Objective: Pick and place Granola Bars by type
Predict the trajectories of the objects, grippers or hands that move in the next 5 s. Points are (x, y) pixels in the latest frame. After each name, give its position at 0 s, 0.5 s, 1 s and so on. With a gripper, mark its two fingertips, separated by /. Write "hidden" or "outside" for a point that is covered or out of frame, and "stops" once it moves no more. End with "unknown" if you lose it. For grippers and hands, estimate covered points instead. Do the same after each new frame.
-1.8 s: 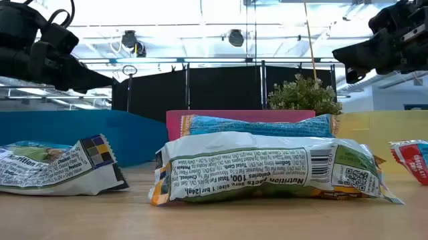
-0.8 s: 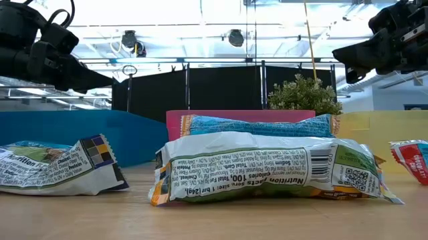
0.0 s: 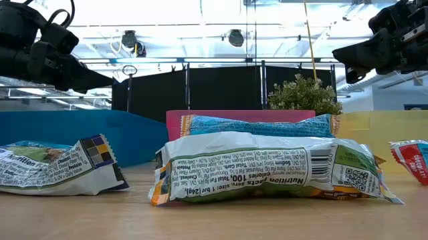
robot's left gripper: (113, 84)/(112, 84) (113, 84)/(112, 84) (113, 84)/(112, 84) (113, 84)/(112, 84) (113, 84)/(112, 84) (114, 80)/(113, 78) (111, 68)/(109, 66) (116, 45)/(113, 44) (52, 27)/(41, 17) (18, 121)/outside (17, 183)/outside
robot's right gripper: (338, 63)/(338, 63) (338, 63)/(338, 63) (338, 63)/(338, 63) (338, 62)/(338, 62) (338, 62)/(338, 62) (338, 56)/(338, 56) (337, 59)/(337, 59) (331, 65)/(331, 65) (331, 72)/(331, 72) stops

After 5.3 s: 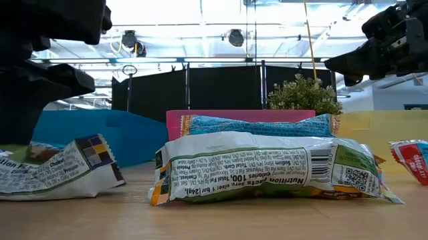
white and green bar with purple end: (49, 171) (76, 74) (100, 89) hidden hidden hidden hidden hidden hidden hidden hidden
robot's left gripper: (6, 186)/outside (71, 30)/(63, 27) (89, 117)/(87, 117) (84, 140)/(80, 142) (112, 79)/(103, 81) (101, 58)/(101, 58) (100, 70)/(99, 70) stops
robot's right gripper: (330, 73)/(330, 73) (330, 77)/(330, 77) (330, 83)/(330, 83) (329, 83)/(329, 83) (330, 87)/(330, 87) (327, 79)/(327, 79) (323, 54)/(323, 54) (317, 33)/(317, 33) (416, 12)/(416, 12) outside outside

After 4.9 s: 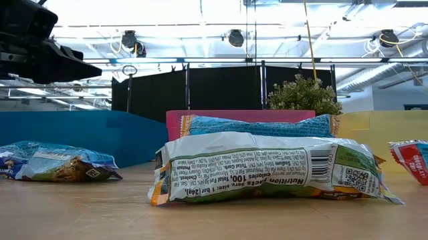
robot's left gripper: (99, 71)/(99, 71) (99, 72)/(99, 72) (99, 74)/(98, 74) (99, 74)/(98, 74) (99, 73)/(99, 74) (101, 73)/(100, 73) (101, 73)/(100, 73) (101, 73)/(100, 73) (102, 68)/(101, 68) (102, 62)/(102, 62) (141, 26)/(140, 26)
robot's right gripper: outside outside outside outside (417, 28)/(414, 30) (371, 134)/(370, 133) (373, 157)/(368, 155) (324, 100)/(316, 100) (289, 63)/(283, 63) (308, 5)/(308, 5) (332, 36)/(332, 36)

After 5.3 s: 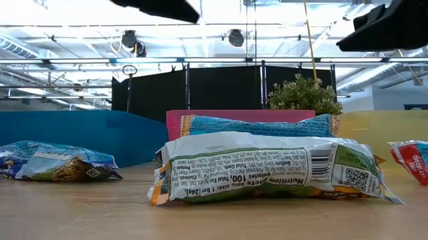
white and green bar with orange ends: (269, 169) (269, 169) (269, 169) (280, 171) (297, 174) stops
blue bar with orange ends: (259, 131) (259, 131) (259, 131) (249, 134) (233, 136) (229, 128) (226, 121) (224, 116) hidden hidden hidden
robot's left gripper: (199, 15)/(194, 12) (227, 93)/(191, 99) (232, 106)/(210, 119) (224, 130)/(202, 143) (225, 145)/(214, 155) (230, 64)/(228, 64) (218, 113)/(219, 113) (215, 133)/(215, 133) (194, 14)/(189, 7) (132, 46)/(132, 46) (127, 60)/(127, 59)
robot's right gripper: (342, 37)/(342, 37) (346, 36)/(346, 36) (346, 36)/(346, 36) (346, 37)/(346, 37) (346, 37)/(346, 37) (346, 35)/(346, 35) (346, 35)/(346, 35) (346, 35)/(346, 35) (348, 36)/(348, 36) (347, 36)/(347, 36) (324, 62)/(324, 62)

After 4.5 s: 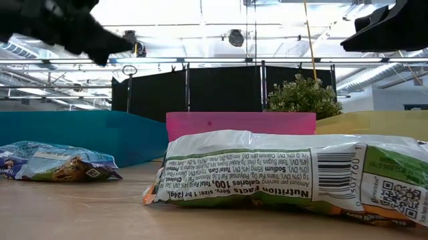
light blue and purple granola bar: (52, 162) (52, 162) (52, 162) (52, 162) (52, 162) (52, 162) (52, 162) (52, 162) (52, 162) (52, 144) (63, 106)
robot's left gripper: (132, 46)/(132, 46) (127, 60)/(127, 59) (126, 65)/(124, 64) (126, 65)/(123, 64) (125, 66)/(124, 65) (93, 54)/(79, 48) (106, 60)/(80, 52) (68, 107)/(9, 108) (59, 162)/outside (13, 179)/outside (71, 76)/(68, 75)
robot's right gripper: (347, 36)/(347, 36) (324, 62)/(324, 62) (317, 79)/(317, 79) (311, 63)/(311, 63) (312, 28)/(312, 28) (313, 36)/(313, 36) (314, 40)/(314, 40) stops

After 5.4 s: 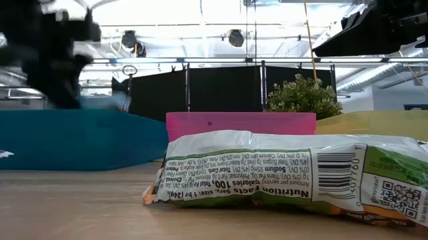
robot's left gripper: (82, 116)/(81, 117) (78, 131)/(73, 133) (107, 88)/(94, 90) (127, 43)/(127, 43) (125, 82)/(124, 82) (122, 81)/(120, 80) (122, 76)/(120, 76) stops
robot's right gripper: (316, 45)/(316, 45) (316, 45)/(316, 45) (319, 44)/(319, 44) (319, 43)/(319, 43) (293, 6)/(293, 6) (319, 28)/(292, 43) (371, 106)/(332, 104) (349, 142)/(320, 133) (341, 164)/(319, 156) (312, 113)/(308, 113) (248, 50)/(247, 50)

